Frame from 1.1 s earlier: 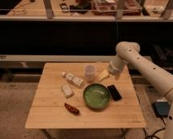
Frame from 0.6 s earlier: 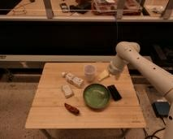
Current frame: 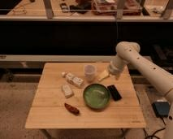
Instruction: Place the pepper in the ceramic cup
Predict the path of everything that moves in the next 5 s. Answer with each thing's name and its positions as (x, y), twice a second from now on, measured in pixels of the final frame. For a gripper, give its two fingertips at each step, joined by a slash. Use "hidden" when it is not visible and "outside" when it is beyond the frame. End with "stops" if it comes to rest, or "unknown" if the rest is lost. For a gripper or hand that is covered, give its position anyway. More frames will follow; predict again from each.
dark red pepper: (72, 109) (72, 109) (72, 109) (72, 109) (72, 109) (72, 109) (72, 109) (72, 109) (72, 109) (72, 109) (73, 105)
robot's right gripper: (114, 80)/(99, 82) (114, 80)/(99, 82) (111, 78)/(97, 82) (100, 85)/(89, 98) (97, 88)/(87, 103) (82, 91)/(73, 108) (82, 92)/(73, 109) (80, 92)/(70, 109) (78, 98)/(69, 113) (78, 101)/(69, 117) (76, 105)/(71, 114)

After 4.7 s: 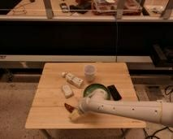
dark red pepper: (72, 109) (74, 103) (75, 97) (82, 93) (86, 91) (92, 87) (101, 79) (106, 71) (102, 64) (97, 63) (94, 64)
robot's right gripper: (78, 103)/(70, 117) (75, 107)/(72, 112) (75, 102)/(74, 103) (84, 92)/(83, 93) (87, 93)/(86, 94) (97, 90)/(97, 91) (105, 80)/(104, 81) (108, 74)/(107, 74) (105, 65)/(104, 65) (99, 65)/(98, 66) (98, 64)/(94, 69)

